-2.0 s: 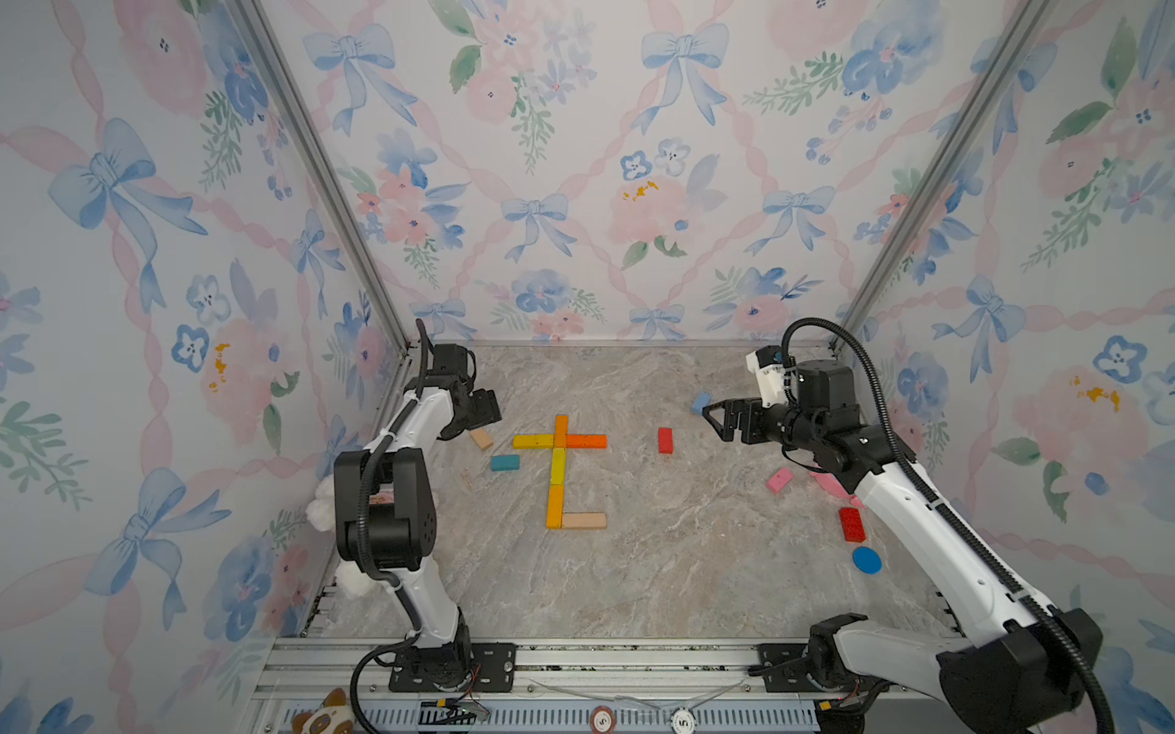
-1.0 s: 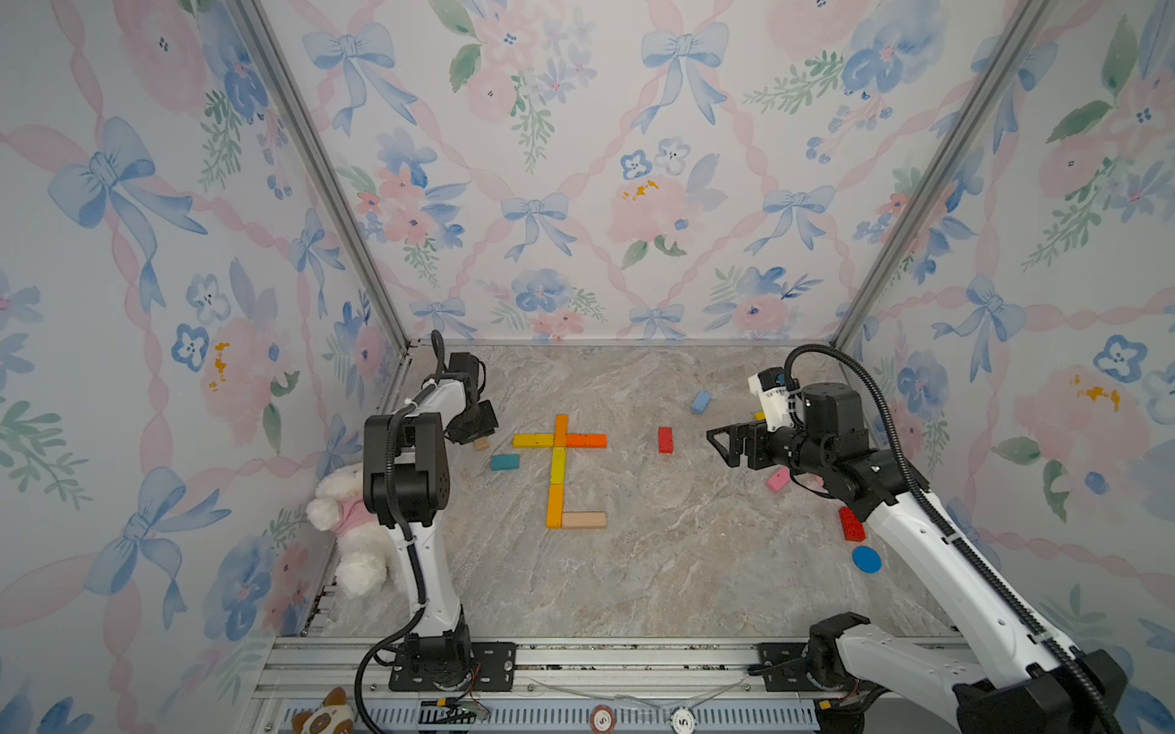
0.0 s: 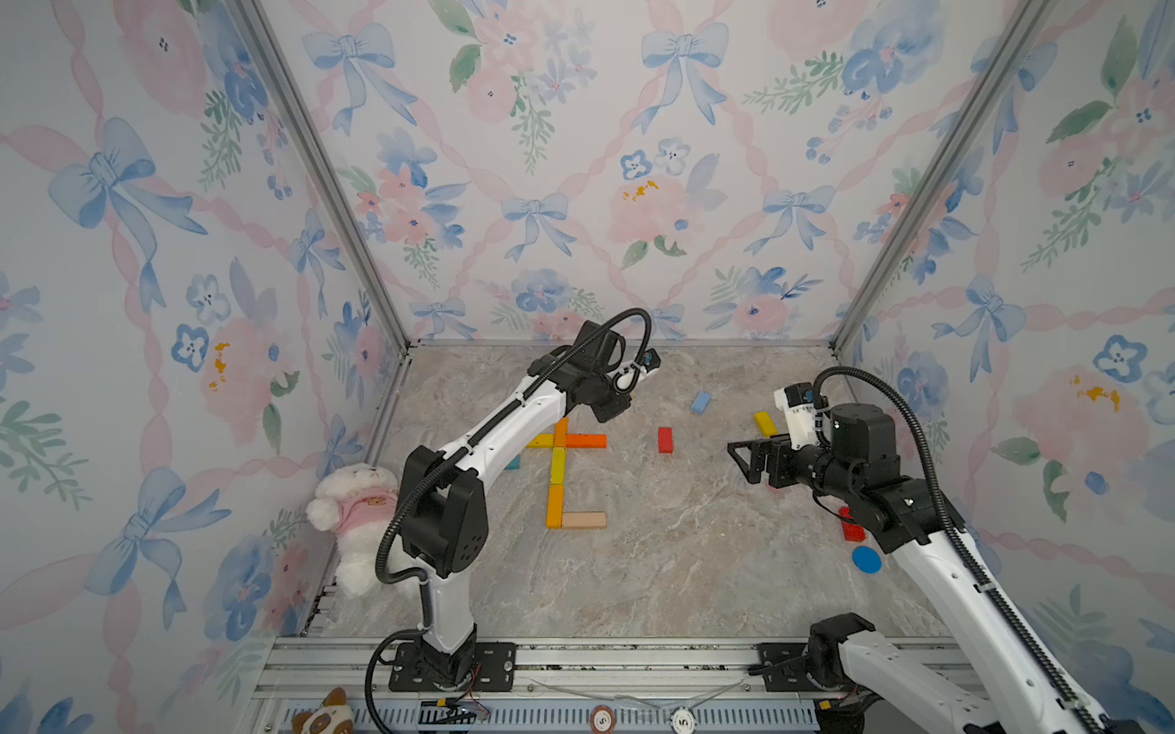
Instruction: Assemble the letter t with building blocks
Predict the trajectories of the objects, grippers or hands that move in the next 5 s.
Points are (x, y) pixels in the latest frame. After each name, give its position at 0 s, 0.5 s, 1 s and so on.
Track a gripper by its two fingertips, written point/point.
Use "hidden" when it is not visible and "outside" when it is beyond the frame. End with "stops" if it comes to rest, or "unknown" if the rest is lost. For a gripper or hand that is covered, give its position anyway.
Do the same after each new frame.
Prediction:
robot's left gripper: (621, 390)/(627, 402) (644, 447)/(645, 460) (642, 449)/(643, 462) (644, 446)/(644, 459) (646, 442)/(647, 455) (647, 441)/(648, 454) (648, 438)/(649, 455) (649, 440)/(649, 453) (651, 440)/(651, 453) (651, 438)/(652, 455) (643, 434)/(645, 458)

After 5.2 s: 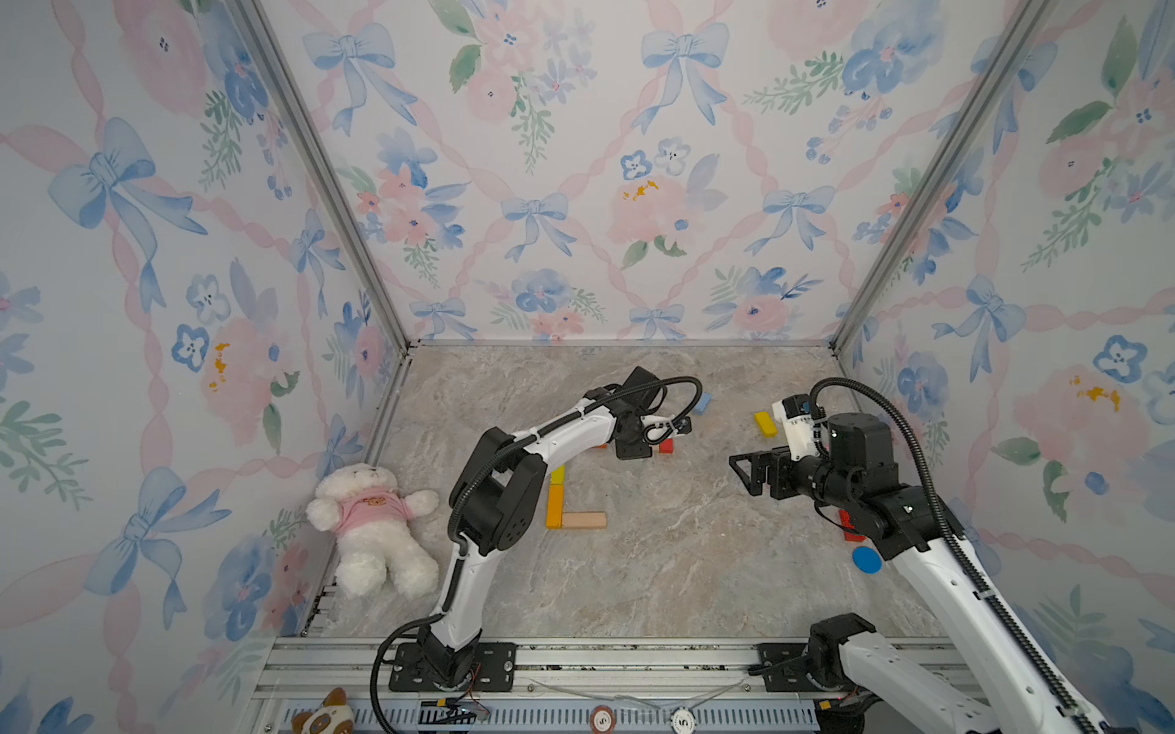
short yellow block: (766, 424) (766, 424) (766, 424) (766, 424) (766, 424) (766, 424) (766, 425) (768, 426) (735, 424) (701, 428) (689, 434)
robot's left gripper: (641, 427)/(644, 453) (599, 332)/(626, 367) (540, 361)/(588, 400) (533, 424)/(577, 458) (532, 431)/(575, 464) stops
robot's right gripper: (731, 459)/(772, 452) (764, 437)/(811, 443) (761, 422)/(802, 423) (768, 410)/(796, 406) (761, 419)/(787, 415) (758, 420)/(783, 417) (756, 424)/(780, 421) (759, 426)/(775, 424) (738, 433)/(747, 425) (707, 436)/(709, 423) (692, 443)/(693, 431)

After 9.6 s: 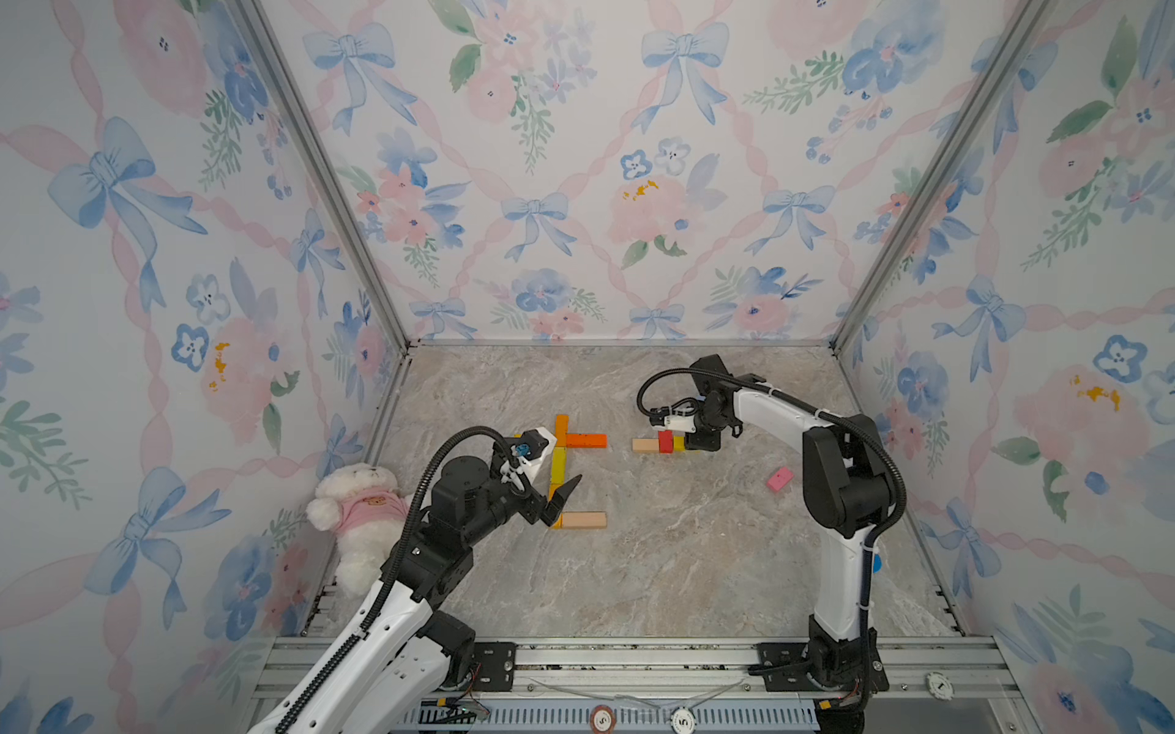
robot's right gripper: (687, 448)/(687, 430) (688, 431)/(691, 414) (685, 427)/(691, 412) (682, 425)/(688, 410) (682, 426)/(688, 411) (681, 432)/(687, 417) (679, 434)/(685, 419) (678, 435)/(683, 420) (678, 436)/(684, 420) (686, 396)/(699, 380) (799, 413)/(823, 427)

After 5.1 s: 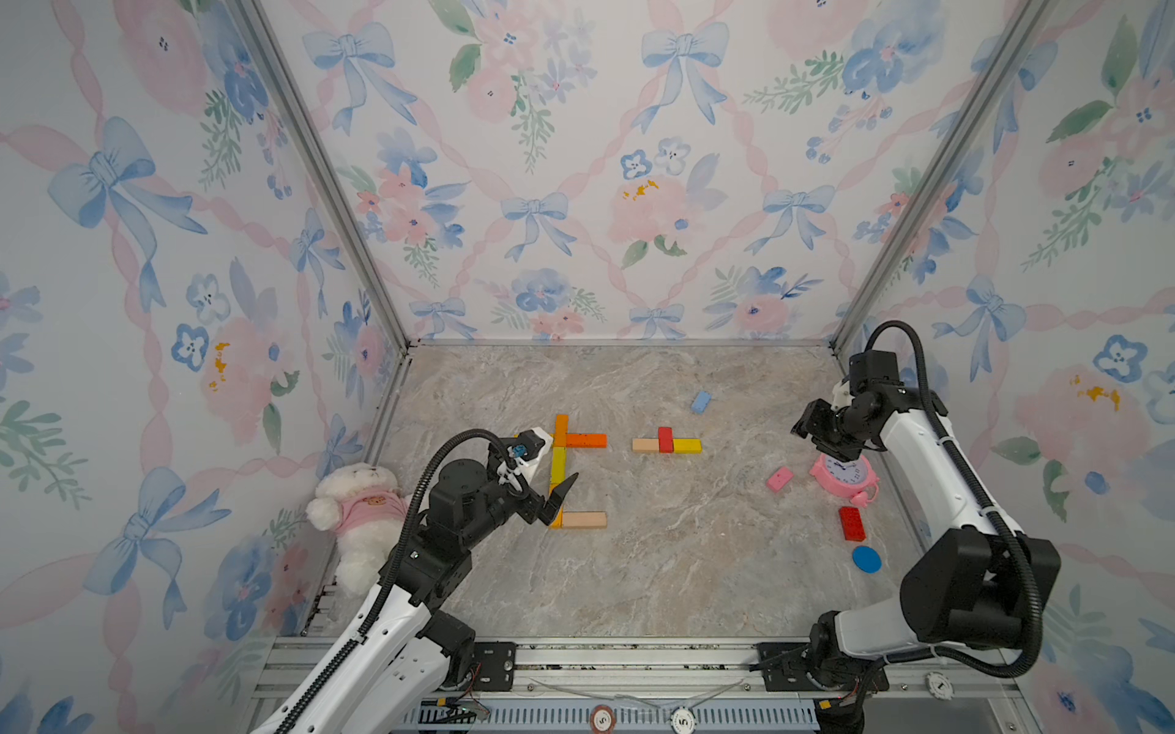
pink block: (778, 479) (778, 479) (778, 479) (777, 479) (777, 479) (755, 473) (708, 464) (684, 469) (673, 472) stops
robot's right gripper: (791, 431)/(816, 446) (765, 468)/(790, 481) (763, 478)/(787, 488) (769, 473)/(788, 482) (771, 474)/(785, 480) (751, 467)/(765, 470) (687, 451)/(700, 450) (666, 467)/(679, 466) stops

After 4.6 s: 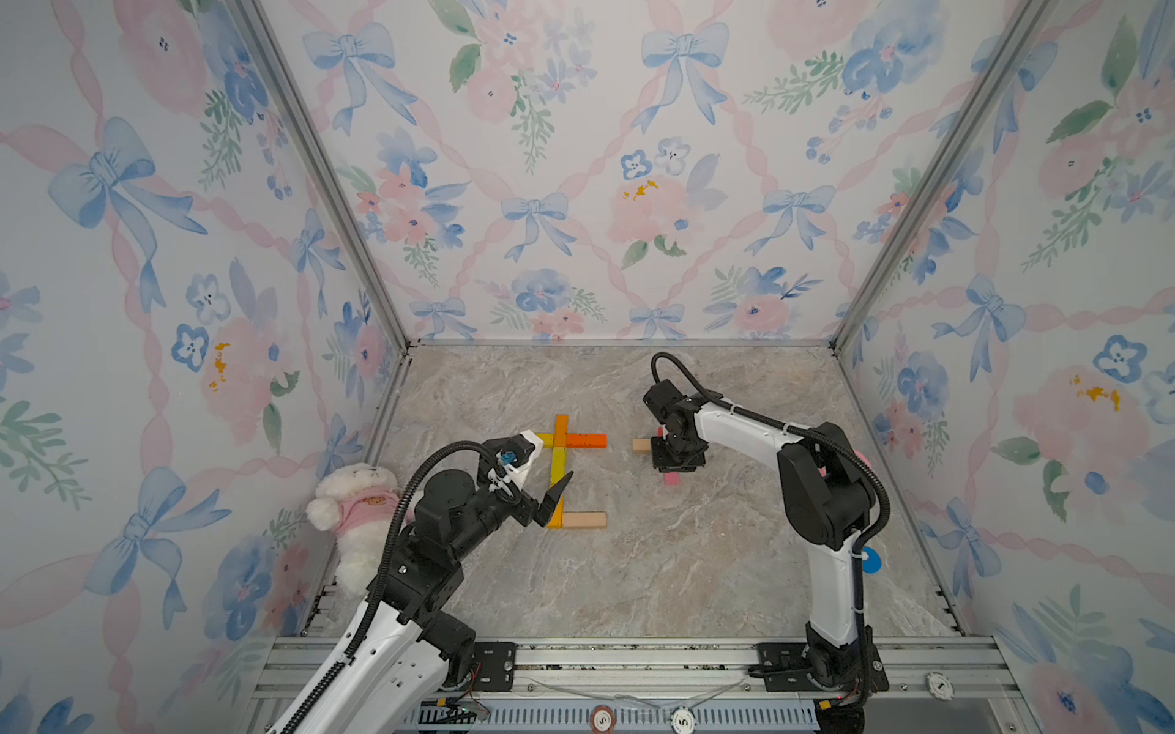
robot's left gripper: (527, 437)/(571, 473) (527, 437)/(571, 473) (527, 437)/(571, 473) (528, 438)/(572, 474) (529, 438)/(572, 475) (529, 438)/(572, 475) (530, 439)/(573, 476) (529, 439)/(573, 476) (528, 439)/(572, 476) (518, 424)/(567, 443) (467, 423)/(508, 398)
robot's right gripper: (662, 470)/(675, 469) (660, 468)/(673, 468) (659, 466)/(672, 466) (659, 466)/(672, 466) (662, 466)/(674, 466) (663, 465)/(675, 465) (661, 464)/(674, 464) (655, 464)/(678, 465) (654, 455)/(681, 457) (681, 428)/(717, 428) (709, 433)/(748, 431)

